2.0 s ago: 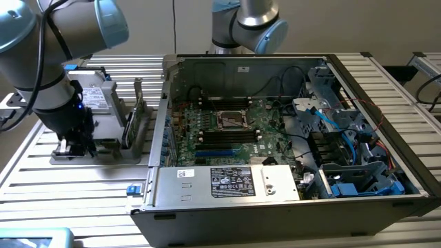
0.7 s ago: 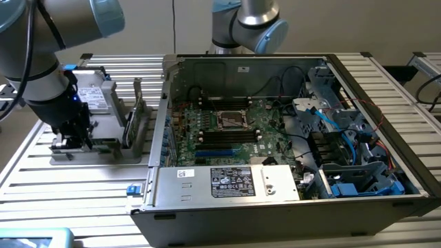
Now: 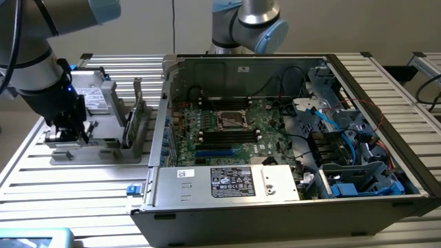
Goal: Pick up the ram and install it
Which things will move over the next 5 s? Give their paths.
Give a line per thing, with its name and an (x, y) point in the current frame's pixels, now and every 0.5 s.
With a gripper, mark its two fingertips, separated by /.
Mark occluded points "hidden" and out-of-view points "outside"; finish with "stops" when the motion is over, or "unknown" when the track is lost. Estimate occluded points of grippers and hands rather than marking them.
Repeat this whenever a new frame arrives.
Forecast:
green RAM stick: (78, 143) (73, 137) (68, 130) (65, 123) (65, 116) (72, 110) (78, 104) (85, 98) (92, 93) (104, 91) (114, 90)
gripper: (83, 142)/(83, 143) (79, 136)/(79, 136) (76, 129)/(76, 129) (73, 121)/(72, 122) (71, 113)/(71, 114) (74, 104)/(73, 105) (80, 96)/(80, 97) (91, 91)/(91, 92) (104, 91)/(104, 92) (116, 91)/(116, 92) (126, 88)/(126, 89)

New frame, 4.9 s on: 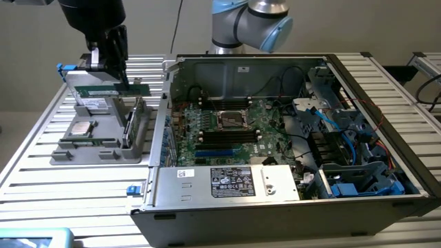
green RAM stick: (112, 90) (121, 87) (133, 86) (146, 85) (160, 85) (174, 85) (186, 85) (199, 85) (210, 85) (220, 86) (223, 86)
gripper: (124, 89)/(124, 90) (133, 85)/(133, 86) (145, 84)/(145, 85) (159, 84)/(159, 85) (173, 83)/(173, 84) (186, 83)/(186, 84) (198, 83)/(198, 84) (211, 83)/(211, 84) (223, 84)/(223, 85) (230, 83)/(230, 84) (232, 83)/(232, 84)

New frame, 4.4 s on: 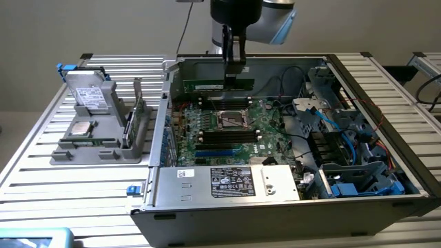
green RAM stick: (219, 85) (223, 86) (226, 87) (229, 88) (231, 88) (230, 89) (230, 89) (230, 89) (230, 91) stops
gripper: (230, 84)/(230, 84) (232, 83)/(232, 84) (236, 83)/(236, 83) (240, 85)/(240, 86) (240, 86)/(241, 86) (240, 86)/(240, 87) (240, 87)/(240, 87) (239, 87)/(239, 88) (239, 89)/(239, 89) stops

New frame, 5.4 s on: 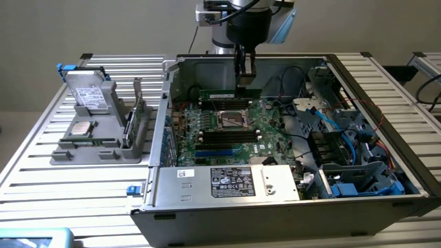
green RAM stick: (231, 95) (231, 98) (232, 101) (232, 104) (232, 106) (232, 108) (232, 109) (232, 110) (233, 111) stops
gripper: (240, 93)/(240, 94) (241, 96)/(241, 97) (241, 100)/(241, 100) (241, 102)/(241, 103) (240, 105)/(241, 105) (240, 106)/(240, 107) (241, 107)/(241, 108) (242, 108)/(242, 109) (241, 109)/(242, 110) stops

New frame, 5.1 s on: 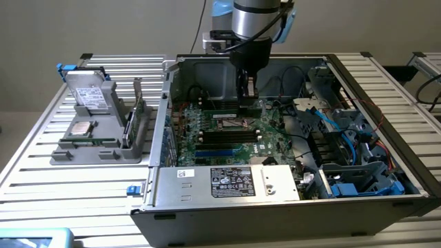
green RAM stick: (233, 114) (232, 117) (232, 119) (232, 122) (232, 124) (232, 125) (232, 127) (232, 129) stops
gripper: (241, 113)/(241, 114) (241, 115)/(241, 116) (241, 118)/(241, 119) (240, 121)/(240, 121) (240, 122)/(240, 123) (240, 124)/(240, 124) (240, 125)/(240, 126) (239, 127)/(240, 128) stops

